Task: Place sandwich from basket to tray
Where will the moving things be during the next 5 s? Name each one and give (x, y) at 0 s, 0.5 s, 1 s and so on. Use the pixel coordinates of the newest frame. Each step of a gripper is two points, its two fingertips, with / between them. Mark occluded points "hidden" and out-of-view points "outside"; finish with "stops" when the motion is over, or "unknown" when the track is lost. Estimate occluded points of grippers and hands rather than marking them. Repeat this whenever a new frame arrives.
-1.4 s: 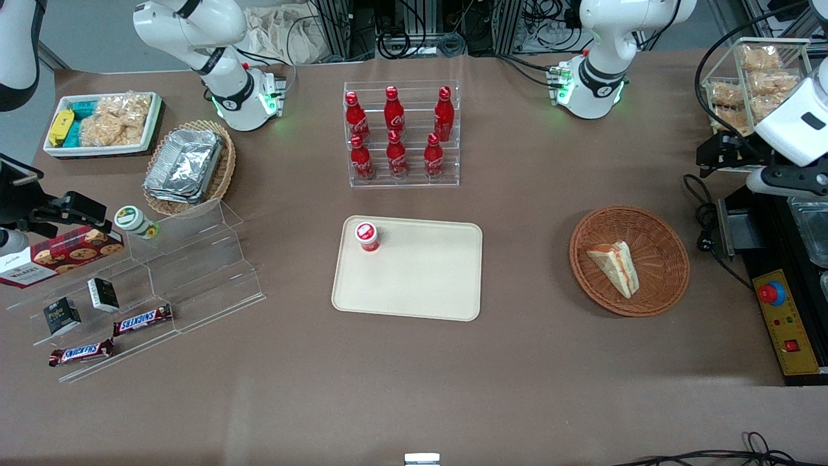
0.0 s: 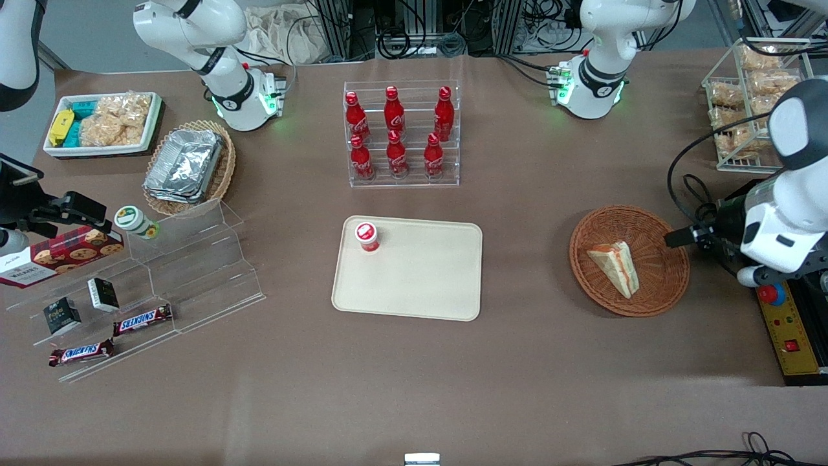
wrapped triangular sandwich: (616, 267) (616, 267) (616, 267) (616, 267) (615, 269) (625, 257) (609, 232) (570, 204) hidden hidden hidden
gripper: (669, 250)/(709, 237) (641, 271)/(672, 252) (620, 280)/(646, 262) (613, 284)/(636, 266) (615, 279)/(624, 272) (620, 276)/(630, 270) (643, 226)/(657, 222) (579, 177)/(590, 178) (501, 203)/(509, 205) (451, 254)/(458, 254) (448, 281)/(454, 281)

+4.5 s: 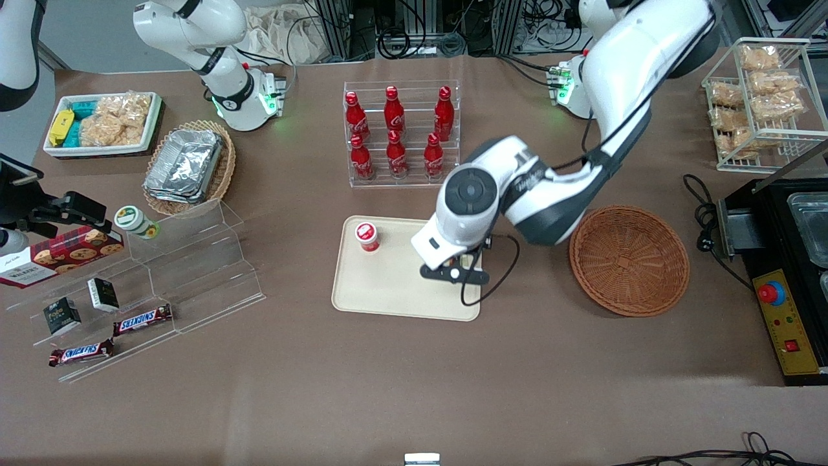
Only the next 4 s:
gripper: (451, 254)/(458, 254) (448, 281)/(454, 281) (441, 287)/(455, 286) (440, 285)/(478, 284) (473, 252)/(518, 246) (561, 215)/(613, 204) (638, 214)/(692, 207) (699, 217)/(755, 213) (700, 215)/(757, 215)

